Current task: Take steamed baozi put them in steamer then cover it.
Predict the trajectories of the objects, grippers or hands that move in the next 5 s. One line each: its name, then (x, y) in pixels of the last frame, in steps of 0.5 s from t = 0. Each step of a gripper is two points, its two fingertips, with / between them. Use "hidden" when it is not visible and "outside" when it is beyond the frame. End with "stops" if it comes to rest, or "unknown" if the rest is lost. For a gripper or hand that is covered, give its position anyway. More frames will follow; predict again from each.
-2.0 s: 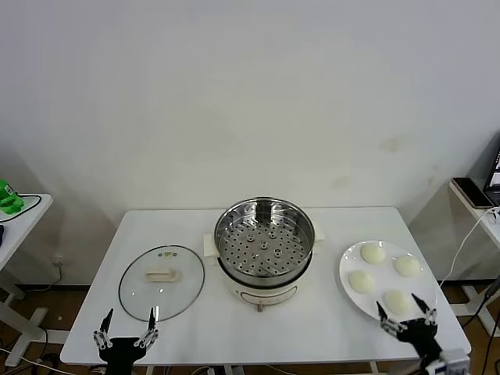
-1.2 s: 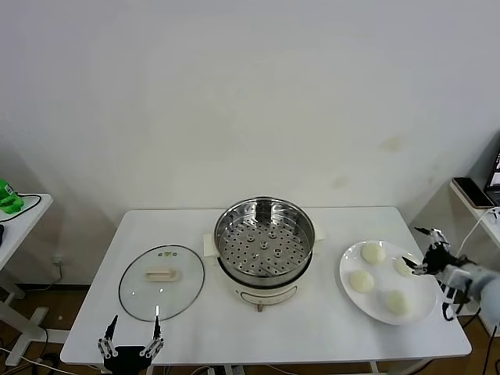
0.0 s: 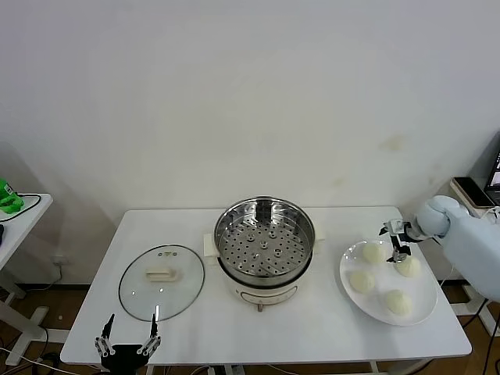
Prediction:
white baozi: (373, 252) (373, 252) (372, 252) (377, 247) (382, 240) (374, 214) (329, 202) (276, 194) (264, 206) (263, 218) (265, 220)
robot's right gripper: (380, 239)/(386, 264) (377, 242)/(383, 267) (374, 247)/(379, 265) (376, 249)/(379, 262) (388, 232)/(391, 246) (368, 200)/(371, 215) (301, 178)/(308, 193) (262, 189)/(274, 200) (258, 209)/(272, 215) (258, 219)/(272, 223) (258, 219)/(272, 222)

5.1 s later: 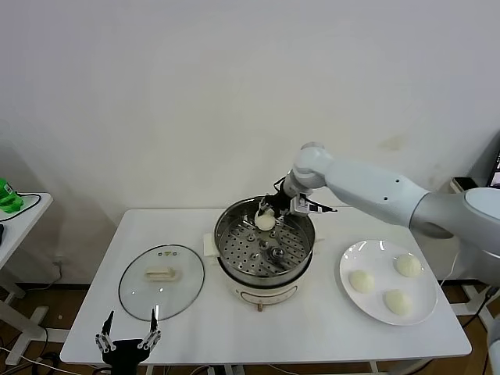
white baozi: (361, 281) (361, 281) (361, 281) (361, 281) (361, 281) (361, 281) (361, 281) (361, 281) (363, 279) (366, 257) (343, 217)
robot's left gripper: (112, 312)/(153, 310) (113, 312)/(153, 310) (116, 310)/(157, 310) (126, 306)/(166, 308) (123, 303)/(164, 305) (123, 305)/(163, 307) (123, 307)/(163, 308) (123, 306)/(163, 308) (123, 306)/(163, 307) (127, 304)/(167, 306) (131, 301)/(170, 303)
robot's right gripper: (257, 219)/(271, 222) (253, 213)/(278, 219) (285, 176)/(309, 192) (359, 220)/(380, 245) (378, 262)/(395, 290) (370, 276)/(381, 304) (363, 273)/(371, 300) (362, 277)/(368, 298) (366, 281)/(370, 295) (370, 247)/(373, 261) (339, 202)/(341, 217)

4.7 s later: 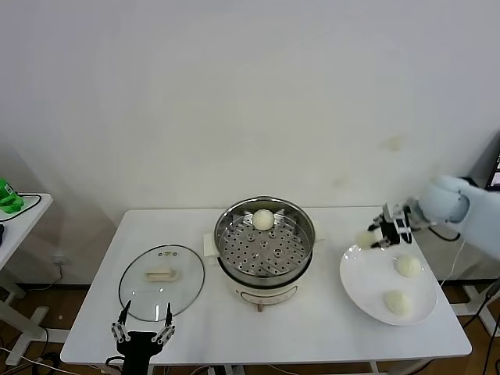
white baozi: (366, 239) (328, 202) (272, 209) (252, 226) (241, 236) stops
robot's left gripper: (130, 302)/(169, 304) (131, 300)/(169, 302) (127, 297)/(165, 299) (123, 296)/(162, 298) (122, 296)/(161, 298) (122, 297)/(161, 298) (123, 297)/(163, 298) (125, 298)/(164, 301) (131, 302)/(169, 306) (127, 307)/(166, 310) (126, 310)/(164, 313)
robot's right gripper: (363, 225)/(366, 240) (318, 197)/(321, 213) (266, 211)/(268, 227) (248, 230)/(249, 245) (243, 232)/(244, 247) (244, 235)/(245, 250) (247, 221)/(247, 249) (298, 197)/(301, 226) (380, 231)/(392, 260) (406, 274)/(420, 304) (404, 294)/(418, 324)

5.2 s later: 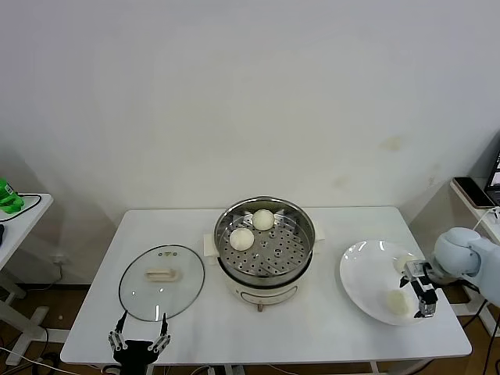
white baozi: (398, 302) (398, 302) (398, 302) (395, 272) (383, 234) (328, 197) (279, 224) (266, 247) (268, 255) (271, 257) (272, 258)
robot's left gripper: (127, 311)/(164, 314) (126, 312)/(164, 315) (126, 312)/(164, 315) (126, 311)/(164, 314) (125, 312)/(164, 315) (122, 314)/(161, 317) (116, 318)/(155, 319) stops
robot's right gripper: (402, 294)/(414, 324) (399, 297)/(408, 322) (398, 301)/(405, 319) (403, 287)/(407, 302) (379, 218)/(383, 233) (309, 193)/(317, 208) (270, 227)/(282, 238) (261, 251)/(276, 259) (264, 255)/(280, 261) (265, 259)/(283, 264) (262, 246)/(291, 255)

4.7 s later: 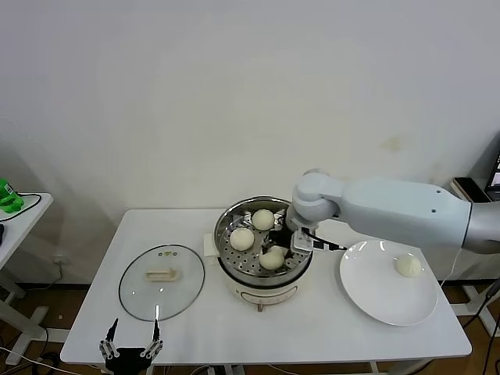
white baozi: (407, 266) (407, 266) (407, 266) (407, 266) (407, 266) (407, 266) (407, 266) (406, 266) (405, 264) (392, 230) (349, 207)
robot's left gripper: (117, 319)/(156, 320) (116, 320)/(155, 321) (121, 312)/(159, 315) (125, 310)/(163, 314) (122, 314)/(161, 319) (122, 317)/(160, 321) (122, 319)/(160, 323) (122, 319)/(160, 322) (122, 318)/(161, 322) (126, 314)/(165, 318) (130, 312)/(168, 316)
robot's right gripper: (263, 258)/(286, 264) (266, 225)/(295, 236) (336, 190)/(359, 211) (402, 226)/(418, 252) (418, 251)/(427, 279) (414, 254)/(419, 281) (411, 257)/(416, 282) (409, 263)/(413, 281) (410, 260)/(412, 274) (402, 225)/(404, 241) (343, 198)/(345, 215)

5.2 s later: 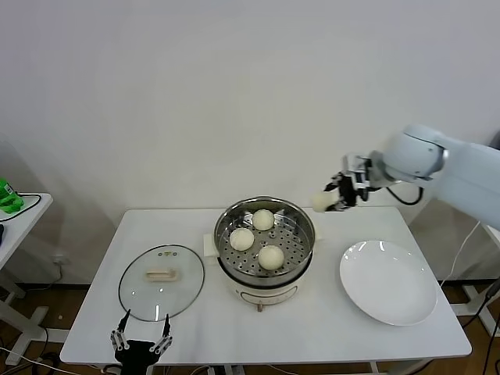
white baozi: (323, 201) (285, 213) (284, 223) (286, 230) (288, 234) stops
robot's left gripper: (129, 310)/(167, 315) (128, 309)/(165, 313) (127, 309)/(165, 313) (127, 310)/(164, 314) (126, 311)/(164, 315) (126, 310)/(164, 314) (122, 305)/(159, 308) (120, 293)/(157, 296) (113, 280)/(149, 286) (121, 271)/(147, 285) (134, 266)/(150, 284)
robot's right gripper: (319, 198)/(320, 215) (289, 211)/(289, 227) (288, 222)/(288, 238) (291, 228)/(291, 244) (292, 230)/(292, 247) (292, 219)/(292, 246) (293, 192)/(290, 222) (310, 157)/(293, 187) (364, 170)/(334, 188) (449, 238)/(412, 243) (469, 265)/(430, 266)

